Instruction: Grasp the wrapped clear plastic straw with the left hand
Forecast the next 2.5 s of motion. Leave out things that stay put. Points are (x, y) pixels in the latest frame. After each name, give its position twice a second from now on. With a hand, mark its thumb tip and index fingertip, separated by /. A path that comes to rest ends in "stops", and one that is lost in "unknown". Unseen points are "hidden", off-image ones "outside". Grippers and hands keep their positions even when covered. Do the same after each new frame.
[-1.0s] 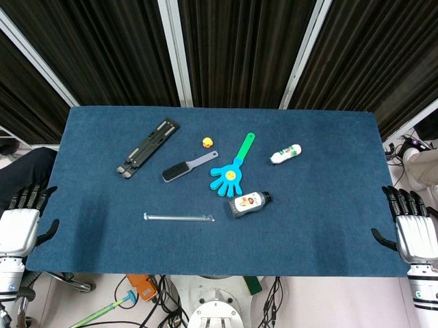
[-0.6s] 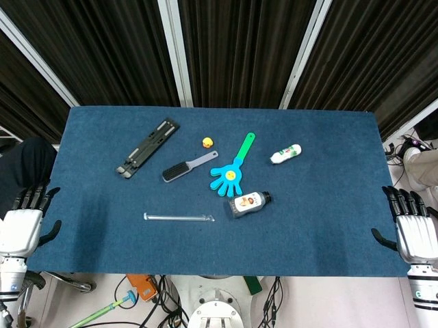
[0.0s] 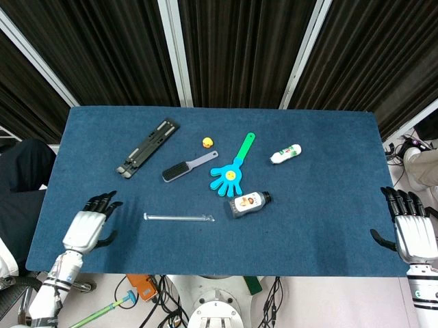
left hand: (116, 231)/(122, 203) (155, 224)/(161, 206) (164, 222)/(170, 208) (168, 222)/(172, 211) (170, 222)/(173, 213) (163, 213)/(166, 205)

